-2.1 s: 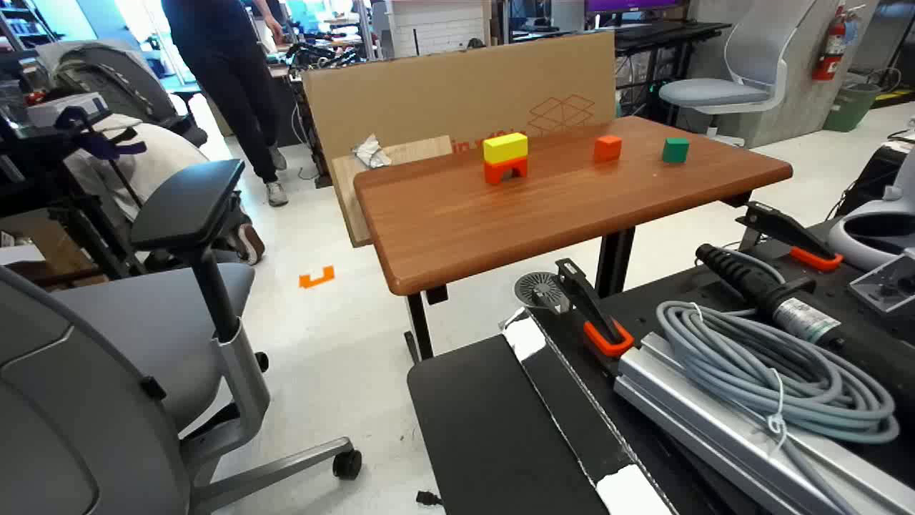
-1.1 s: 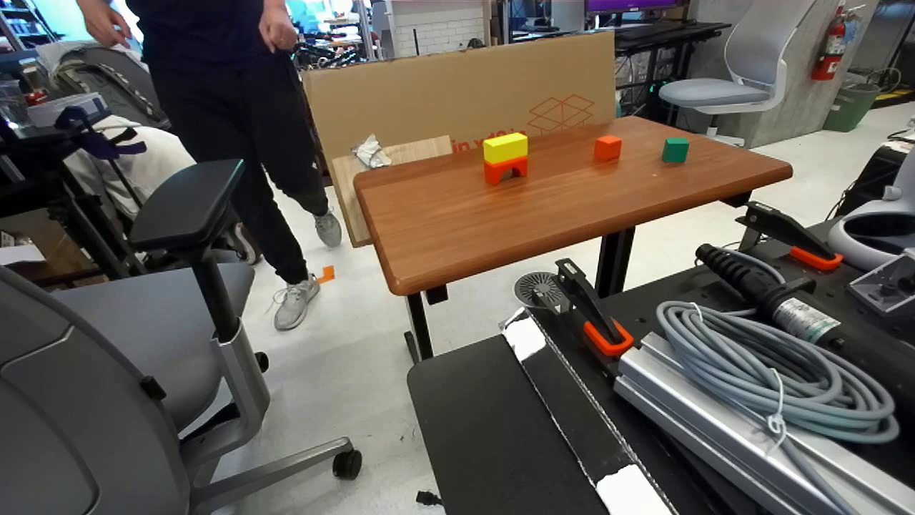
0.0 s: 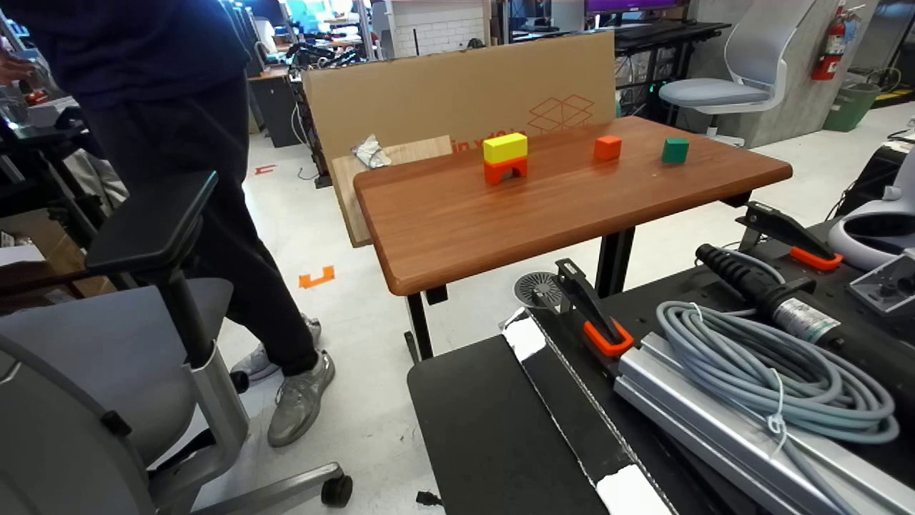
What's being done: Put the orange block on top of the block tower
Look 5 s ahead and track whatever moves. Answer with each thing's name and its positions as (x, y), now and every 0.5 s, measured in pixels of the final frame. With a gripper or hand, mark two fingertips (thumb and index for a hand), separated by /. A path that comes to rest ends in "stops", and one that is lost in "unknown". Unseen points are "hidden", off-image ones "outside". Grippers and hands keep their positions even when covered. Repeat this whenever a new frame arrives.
orange block: (608, 147) (608, 147) (608, 147) (608, 147) (608, 147) (608, 147) (608, 147) (608, 147) (608, 147) (608, 147) (592, 122)
gray office chair with black armrests: (109, 386) (101, 339) (95, 330) (89, 322) (76, 360) (58, 406) (43, 443) (64, 422) stops
gripper: outside outside (677, 30)/(625, 37) (651, 65)/(604, 74) (639, 92)/(594, 102) (638, 112)/(595, 125) (637, 125)/(595, 140) (632, 130)/(591, 145) (625, 136)/(585, 150) (619, 145)/(599, 152) (616, 136)/(601, 141)

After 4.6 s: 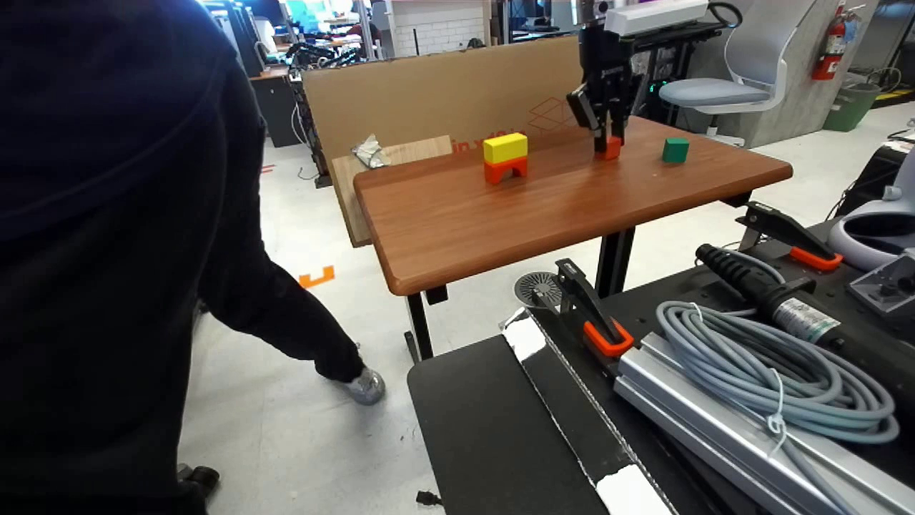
orange block: (608, 147) (588, 116) (569, 85) (549, 57) (530, 75) (514, 93) (509, 113) (507, 122) stops
gray office chair with black armrests: (64, 422) (57, 427) (50, 432) (43, 436) stops
hand on the left: outside outside outside (229, 43)/(236, 53) (140, 43)/(145, 53) (69, 43)/(73, 53) outside outside outside outside outside
gripper: (617, 146)/(602, 152) (614, 128)/(598, 133) (595, 72)/(576, 74) (558, 57)/(537, 58) (532, 71)/(511, 72) (526, 95)/(506, 96) (521, 115)/(502, 117) (517, 122)/(499, 124) (520, 125)/(502, 128) (520, 125)/(502, 129) (539, 115)/(496, 124)

